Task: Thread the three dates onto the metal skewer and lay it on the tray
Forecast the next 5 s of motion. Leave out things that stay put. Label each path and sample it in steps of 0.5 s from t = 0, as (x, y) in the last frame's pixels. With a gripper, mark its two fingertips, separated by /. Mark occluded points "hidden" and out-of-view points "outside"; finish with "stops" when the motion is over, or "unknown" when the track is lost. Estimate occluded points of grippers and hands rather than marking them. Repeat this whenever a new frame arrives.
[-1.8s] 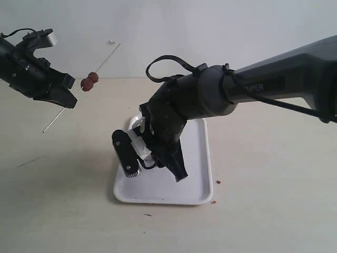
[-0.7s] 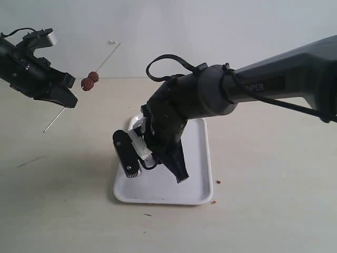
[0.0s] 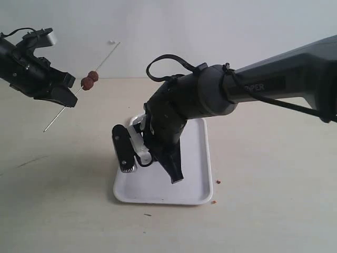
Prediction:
thin metal skewer: (82, 87) (81, 86) (110, 91) (145, 98) (159, 99) (173, 101) (175, 98) (176, 96) stops
dark red date: (87, 83) (86, 82) (115, 88) (148, 96) (162, 97) (176, 99) (179, 95) stops
dark red date: (93, 76) (92, 75) (121, 81) (154, 89) (168, 90) (182, 91) (185, 87) stops
robot's left gripper: (75, 104)/(75, 104) (74, 103)/(75, 103) (98, 109)/(99, 109) (135, 116)/(136, 117) (151, 113)/(152, 113) (164, 120)/(165, 120) (166, 118)/(167, 119) (167, 117)/(168, 117) stops
robot's right gripper: (159, 159)/(156, 150) (159, 132)/(158, 124) (198, 73)/(205, 70) (212, 56)/(219, 59) (214, 44)/(220, 48) (216, 39)/(222, 44) (217, 39)/(223, 43) (217, 39)/(224, 43) (217, 40)/(223, 44) (217, 40)/(223, 44) (218, 37)/(224, 41)

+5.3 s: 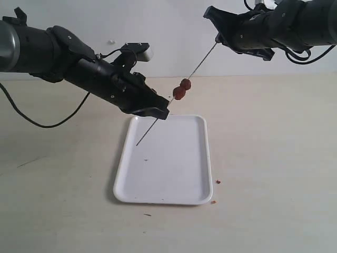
thin metal skewer: (176, 95) (176, 94) (176, 92) (178, 88) (182, 83) (185, 77) (158, 96) (153, 122) (172, 135) (172, 146) (173, 158)
dark red date: (179, 93) (179, 92) (179, 90) (181, 86) (184, 80) (187, 75) (158, 96) (154, 121) (173, 133) (173, 143) (172, 152)
dark red date: (185, 84) (185, 83) (186, 82) (188, 77) (190, 72) (193, 66) (164, 90) (156, 115) (175, 126) (174, 135) (174, 144)
dark red date: hidden hidden hidden hidden hidden (201, 57) (170, 83) (159, 108) (177, 118) (175, 127) (174, 136)
robot's left gripper: (166, 114)/(167, 115) (166, 114)/(167, 114) (166, 111)/(167, 112) (174, 101)/(174, 101) (178, 89)/(179, 89) (178, 91)/(179, 91) (151, 107)/(152, 107) (152, 142)/(153, 142) (167, 153)/(168, 153) (163, 163)/(164, 162) (158, 178)/(175, 174)
robot's right gripper: (218, 37)/(224, 41) (216, 40)/(223, 45) (214, 34)/(221, 39) (211, 44)/(218, 48) (196, 51)/(203, 55) (188, 51)/(208, 61) (227, 29)/(234, 29) (274, 12)/(274, 11) (296, 1)/(296, 1) (293, 0)/(294, 0) (285, 1)/(285, 0)

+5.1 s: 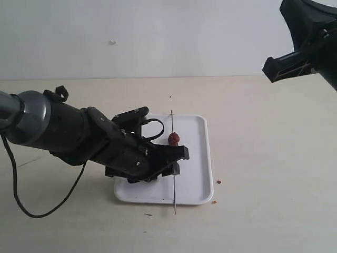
robot's left gripper: (156, 178)/(179, 172) (153, 171)/(179, 169) (137, 121)/(142, 121) (72, 73)/(73, 73) outside outside outside outside outside outside outside
robot's right gripper: (284, 1)/(284, 1) (284, 1)/(284, 0) outside outside outside outside outside outside outside stops

